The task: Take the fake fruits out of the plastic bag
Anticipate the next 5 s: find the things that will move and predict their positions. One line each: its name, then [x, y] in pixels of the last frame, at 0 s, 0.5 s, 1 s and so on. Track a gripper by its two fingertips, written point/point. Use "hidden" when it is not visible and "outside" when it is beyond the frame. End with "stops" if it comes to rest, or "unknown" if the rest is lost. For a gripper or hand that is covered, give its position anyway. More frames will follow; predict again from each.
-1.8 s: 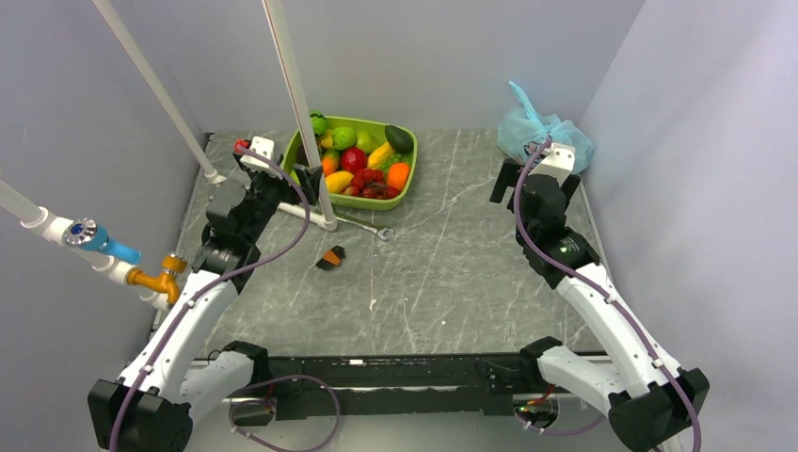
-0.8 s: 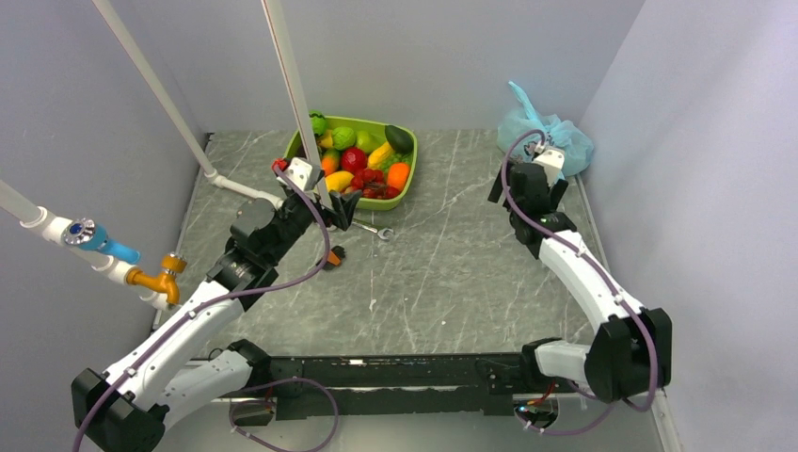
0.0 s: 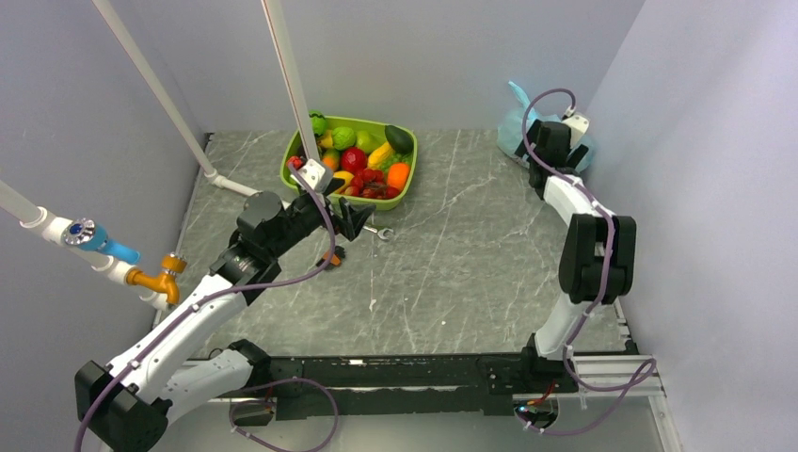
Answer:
light blue plastic bag: [545, 139] [545, 139] [533, 157] [494, 194] [454, 236] [435, 255] [434, 264] [435, 267] [435, 266] [438, 266] [445, 267]
robot's left gripper: [345, 181]/[375, 205] [356, 185]/[383, 210] [362, 187]/[387, 211] [369, 194]/[393, 215] [380, 200]/[404, 225] [369, 196]/[397, 224] [391, 209]/[414, 232] [405, 240]/[428, 268] [401, 253]/[424, 275] [408, 266]/[414, 272] [418, 258]/[418, 258]
robot's right gripper: [529, 148]/[559, 165] [525, 137]/[551, 150] [522, 167]/[528, 169] [469, 205]/[470, 205] [433, 258]/[434, 258] [398, 283]/[408, 281] [442, 246]/[454, 245] [438, 260]/[458, 258] [440, 261]/[460, 259] [445, 259]/[469, 258] [434, 262]/[456, 261]

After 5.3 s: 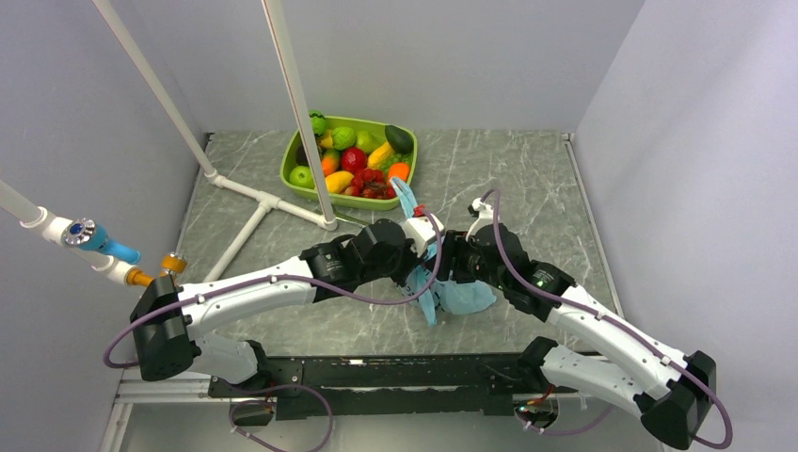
light blue plastic bag: [446, 270] [449, 270] [450, 271] [450, 272] [450, 273] [449, 274] [448, 276] [442, 279] [436, 273] [421, 255] [404, 256]
robot's left gripper: [421, 261]/[421, 261] [411, 248]/[411, 248] [404, 240]/[404, 240] [405, 241]/[405, 241] [405, 241]/[405, 241] [405, 240]/[405, 240] [398, 233]/[418, 252] [410, 217]/[432, 245] [422, 243]/[427, 250] [382, 212]/[382, 212] [389, 219]/[389, 219]
robot's right gripper: [428, 263]/[446, 262] [470, 256]/[471, 256] [479, 252]/[505, 255] [434, 245]/[456, 234] [435, 248]/[447, 242] [477, 236]/[478, 236] [474, 240]/[474, 240] [463, 244]/[464, 243] [457, 248]/[457, 248] [493, 242]/[496, 243] [455, 227]/[489, 226]

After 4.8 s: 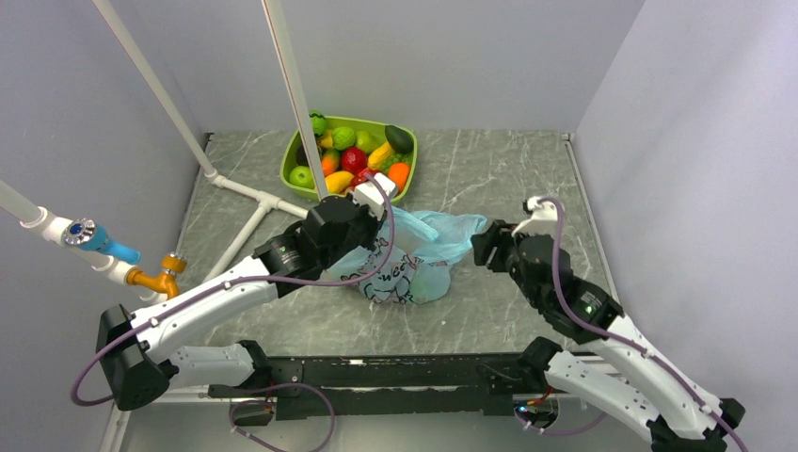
light blue plastic bag: [405, 256] [403, 257] [403, 257] [405, 257] [433, 248] [435, 251] [440, 253] [442, 257] [440, 258] [439, 258] [438, 251]
orange fake peach: hidden [403, 256] [403, 256] [403, 256] [426, 251] [429, 256] hidden hidden hidden hidden [421, 253]
robot's left gripper: [386, 215]/[386, 215] [389, 219]/[389, 219] [391, 221]/[391, 221] [396, 226]/[396, 226] [376, 210]/[401, 236] [428, 201]/[447, 243] [451, 243]/[456, 279] [420, 211]/[435, 237] [411, 207]/[433, 247] [439, 219]/[451, 251] [407, 173]/[407, 173]
robot's right gripper: [473, 236]/[496, 236] [453, 230]/[487, 233] [448, 243]/[469, 255] [434, 235]/[440, 235] [459, 222]/[459, 222] [458, 230]/[458, 230] [460, 231]/[460, 231] [468, 232]/[469, 232] [470, 236]/[470, 236] [470, 237]/[471, 237] [486, 233]/[487, 233]

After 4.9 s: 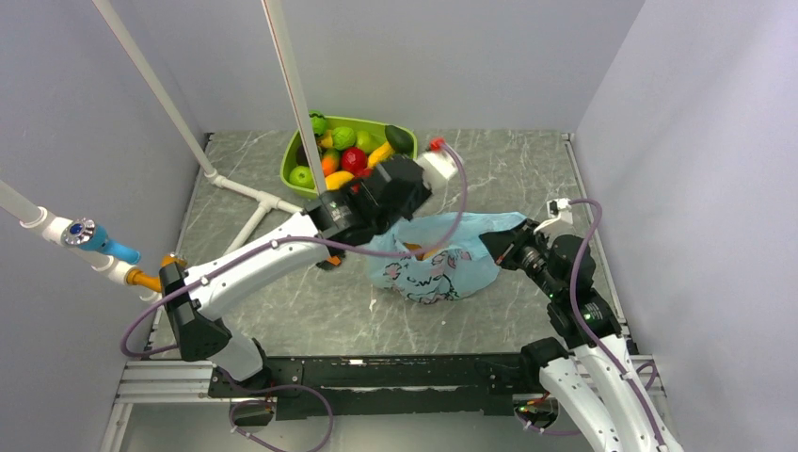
light blue plastic bag: [439, 257] [434, 214] [421, 245] [416, 254] [410, 256] [406, 257] [405, 255] [410, 250] [418, 249] stops
robot's left gripper: [417, 184]/[417, 184] [345, 132]/[345, 132] [334, 209]/[334, 209] [320, 221]/[320, 221] [319, 232]/[319, 232] [319, 237]/[319, 237] [314, 242]/[314, 242] [312, 240]/[312, 240] [303, 239]/[333, 254] [352, 237]/[372, 270] [349, 223]/[386, 247]
robot's right gripper: [482, 233]/[483, 234] [499, 193]/[499, 193] [474, 252]/[478, 253] [488, 227]/[520, 231] [435, 232]/[467, 215] [397, 256]/[425, 227] [426, 221]/[428, 220] [433, 192]/[434, 192] [434, 195]/[434, 194] [425, 203]/[425, 203] [426, 204]/[426, 204]

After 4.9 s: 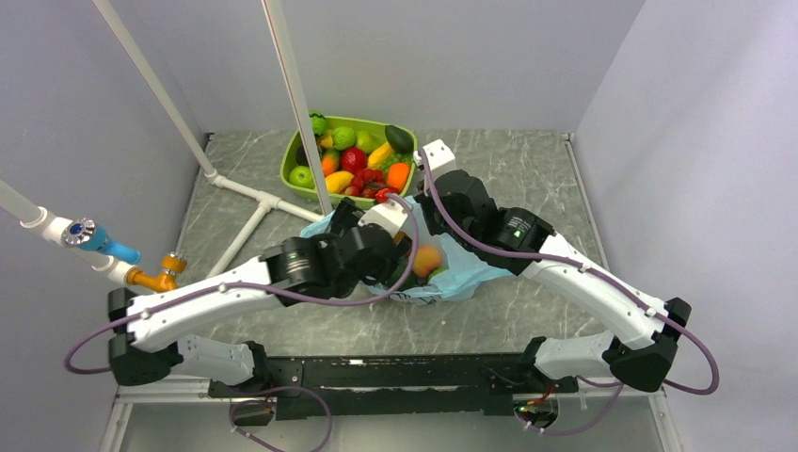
light blue plastic bag: [418, 252] [423, 258] [424, 261] [418, 261] [414, 262] [415, 256] [423, 223] [409, 244] [398, 263] [393, 267] [391, 264]
orange fake peach: [425, 261] [424, 264] [423, 265] [424, 264] [425, 263] [424, 261] [436, 230] [433, 233] [428, 239] stops
brown fake kiwi: [400, 241] [398, 249] [397, 255] [397, 256] [397, 256] [397, 256] [410, 224] hidden hidden hidden hidden
green fake starfruit: hidden hidden [386, 268] [387, 269] [388, 269] hidden [399, 216] hidden hidden hidden hidden
robot's left gripper: [350, 225]/[387, 250] [363, 231]/[364, 232] [385, 247]/[385, 247] [386, 248]/[386, 248] [387, 248]/[387, 248] [385, 251]/[385, 251] [397, 185]/[397, 185] [377, 253]/[378, 253] [342, 261]/[356, 269] [363, 296]/[372, 321] [388, 290]/[399, 301]
robot's right gripper: [426, 204]/[426, 204] [427, 213]/[432, 211] [419, 245]/[454, 226] [429, 260]/[467, 246] [451, 251]/[493, 245] [456, 237]/[457, 237] [478, 189]/[479, 189] [455, 267]/[455, 267] [433, 291]/[443, 290] [425, 298]/[429, 297] [426, 295]/[427, 294]

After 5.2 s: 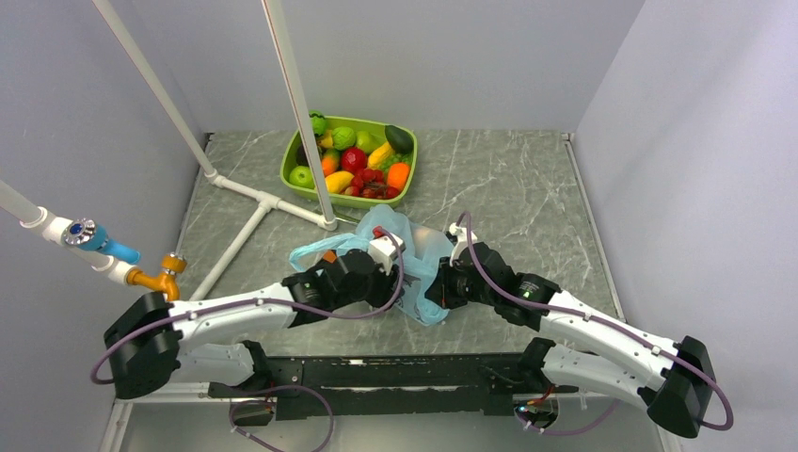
light blue plastic bag: [390, 263] [397, 257] [400, 271] [402, 272] [396, 271] [389, 273] [381, 276] [371, 282] [360, 291] stops
orange fake peach: [425, 240] [429, 240] [428, 240] [425, 241] hidden hidden hidden hidden [367, 266] [352, 272] hidden
robot's left gripper: [391, 281]/[403, 290] [394, 250]/[412, 261] [373, 304]/[388, 315] [374, 302]/[395, 319] [377, 276]/[393, 306] [369, 253]/[387, 289] [378, 257]/[379, 259] [383, 261]/[383, 261] [346, 265]/[346, 265] [341, 270]/[341, 270] [334, 290]/[334, 290]
robot's right gripper: [426, 293]/[427, 293] [428, 291]/[429, 290] [439, 285]/[447, 283] [425, 285]/[452, 271] [400, 310]/[410, 295] [410, 304]/[432, 278] [395, 322]/[397, 316] [389, 308]/[405, 290] [393, 258]/[402, 255] [390, 248]/[395, 246] [398, 289]/[425, 269]

